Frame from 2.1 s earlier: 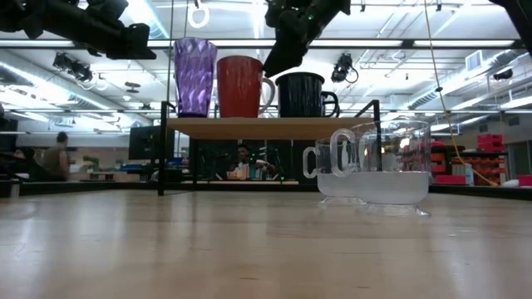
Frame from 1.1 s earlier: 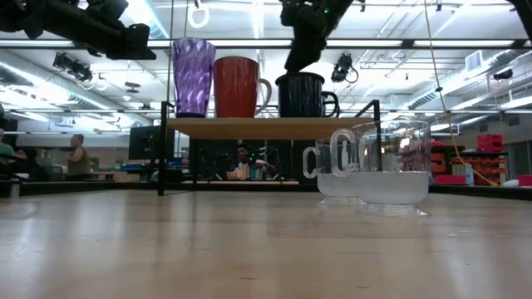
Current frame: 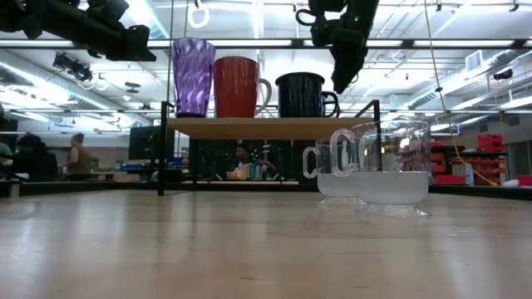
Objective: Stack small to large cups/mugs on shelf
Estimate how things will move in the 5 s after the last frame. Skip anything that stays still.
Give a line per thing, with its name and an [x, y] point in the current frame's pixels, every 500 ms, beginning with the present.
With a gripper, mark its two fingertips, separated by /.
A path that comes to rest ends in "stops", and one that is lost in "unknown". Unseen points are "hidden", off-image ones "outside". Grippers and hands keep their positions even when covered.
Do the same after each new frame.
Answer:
large black mug: [303, 95] [303, 95] [298, 95] [290, 95] stops
robot's right gripper: [336, 91]/[339, 94] [325, 89]/[326, 91] [318, 85]/[318, 88] [311, 81]/[311, 85] [306, 78]/[306, 82] [310, 79]/[310, 84] [323, 80]/[327, 84] [330, 87]/[335, 90] [328, 97]/[332, 100] [323, 106]/[326, 110] [316, 110]/[316, 111]

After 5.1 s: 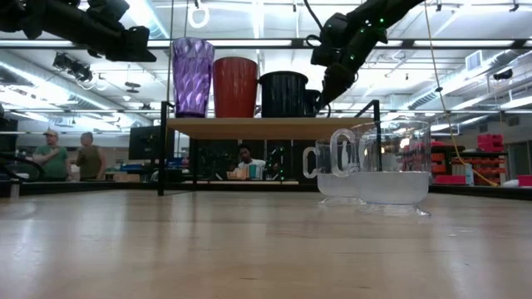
robot's right gripper: [316, 109]/[315, 110] [308, 104]/[307, 105] [308, 100]/[308, 101] [332, 88]/[333, 94] [334, 75]/[331, 87] [327, 103]/[328, 115] [331, 107]/[325, 115] [369, 109]/[339, 105] [392, 129]/[361, 124] [381, 151]/[361, 147] [370, 150]/[368, 150]

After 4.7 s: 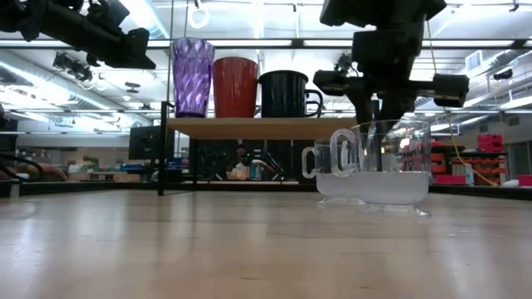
clear footed mug: [337, 172] [336, 155] [362, 153] [388, 151] [394, 162] [386, 151] [384, 154] [384, 164] [379, 170] [369, 170] [364, 171]
robot's right gripper: [373, 151]/[363, 149] [363, 136]/[362, 136] [365, 116]/[365, 116] [383, 127]/[384, 127] [374, 145]/[376, 145] [358, 123]/[369, 130] [370, 113]/[354, 116] [368, 148]/[352, 145] [358, 156]/[353, 155] [346, 155]/[346, 154] [334, 150]/[329, 149]

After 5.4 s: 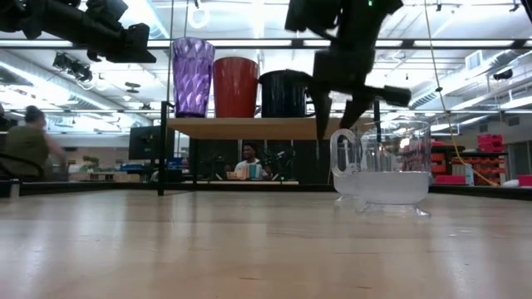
clear footed mug: [360, 171] [360, 171] [360, 171] [360, 171] [362, 171] [359, 133] [356, 86] [350, 82] [338, 96] stops
robot's right gripper: [337, 147]/[322, 143] [340, 108]/[334, 110] [356, 112]/[347, 119] [369, 139]/[359, 142] [375, 158]/[369, 158] [360, 121]/[359, 121] [362, 72]/[362, 72] [352, 72]/[352, 72] [331, 87]/[331, 87] [325, 96]/[325, 96] [333, 97]/[333, 97]

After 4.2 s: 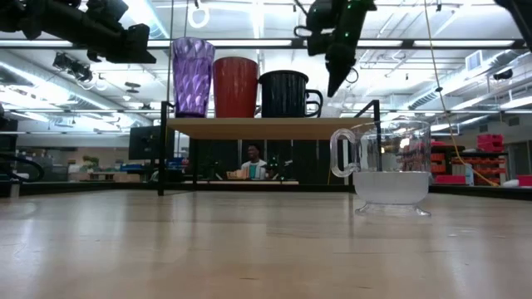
clear footed mug: [332, 100] [336, 98] [339, 96] [343, 94] [335, 95] [332, 96] [326, 96] [327, 102] stops
robot's right gripper: [328, 96]/[328, 96] [329, 97]/[329, 97] [336, 90]/[336, 90] [342, 81]/[342, 81] [333, 78]/[333, 78] [330, 79]/[330, 79] [326, 80]/[326, 80] [327, 94]/[327, 94] [328, 100]/[328, 100] [327, 101]/[327, 101] [328, 104]/[327, 105]

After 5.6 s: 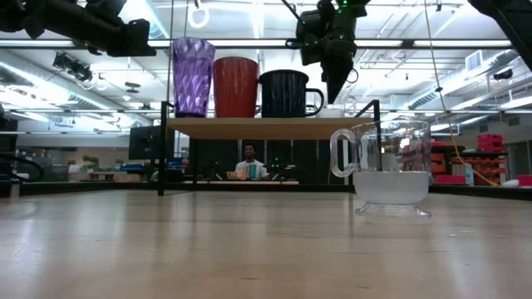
robot's left gripper: [154, 52]/[154, 52] [154, 52]/[154, 52] [154, 52]/[154, 52] [154, 52]/[155, 52] [154, 52]/[155, 52] [161, 54]/[161, 54] [164, 62]/[165, 62] stops
robot's right gripper: [330, 102]/[330, 103] [330, 100]/[329, 103] [329, 98]/[328, 103] [329, 93]/[328, 99] [331, 75]/[330, 81] [329, 33]/[330, 44] [329, 26]/[329, 39] [338, 22]/[337, 37] [348, 49]/[342, 64] [373, 88]/[365, 100] [355, 71]/[358, 91]

